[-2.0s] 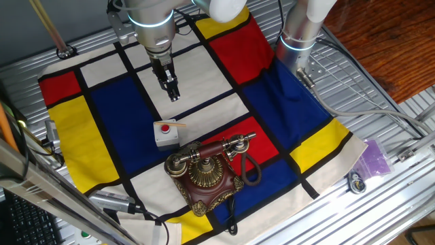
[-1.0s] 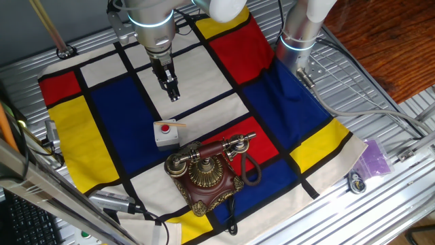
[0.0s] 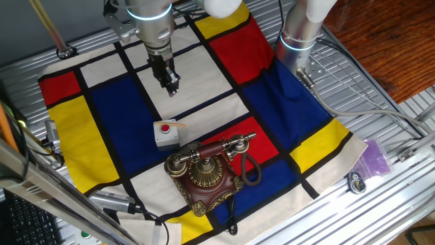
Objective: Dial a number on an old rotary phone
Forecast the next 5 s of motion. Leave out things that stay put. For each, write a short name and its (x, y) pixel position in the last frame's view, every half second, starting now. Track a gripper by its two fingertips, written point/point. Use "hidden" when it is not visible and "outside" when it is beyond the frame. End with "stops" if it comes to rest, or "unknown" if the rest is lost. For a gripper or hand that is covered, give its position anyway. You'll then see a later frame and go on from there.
gripper: (172, 94)/(166, 87) (169, 92)/(169, 91) (169, 94)/(169, 94) (169, 96)/(169, 96) (169, 96)/(169, 96) (169, 97)/(169, 97) (169, 97)/(169, 97) (170, 106)/(170, 106) stops

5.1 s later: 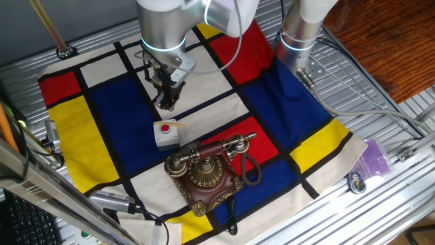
gripper: (171, 109)/(171, 109) (173, 112)/(173, 112) (177, 116)/(175, 120) (179, 116)/(176, 120) (179, 116)/(176, 120) (180, 116)/(176, 119) (181, 116)/(176, 118) (182, 117)/(176, 117) (183, 117)/(177, 116) stops

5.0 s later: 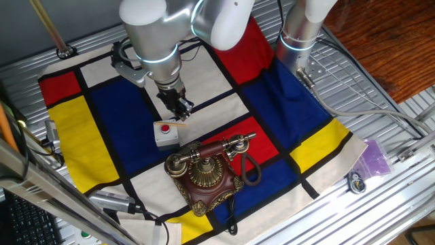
gripper: (184, 118)/(179, 116) (184, 119)/(180, 116) (184, 120)/(181, 116) (184, 123)/(182, 119) stops

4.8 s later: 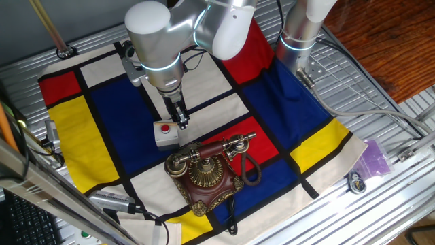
gripper: (183, 127)/(181, 123) (182, 125)/(181, 123) (182, 123)/(181, 122) (181, 119)/(180, 118) stops

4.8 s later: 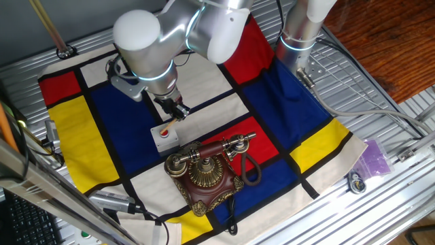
thin wooden stick: (171, 124) (175, 124) (179, 124) (183, 125) (186, 125) (186, 123) (182, 120) (178, 121) (173, 121) (170, 121) (168, 121)
gripper: (180, 118)/(178, 117) (181, 116)/(179, 116) (182, 115)/(180, 115) (184, 116)/(182, 116) (186, 116)/(184, 116) (185, 113)/(183, 113) (184, 111)/(182, 111) (182, 110)/(180, 110) (179, 113)/(177, 112) stops

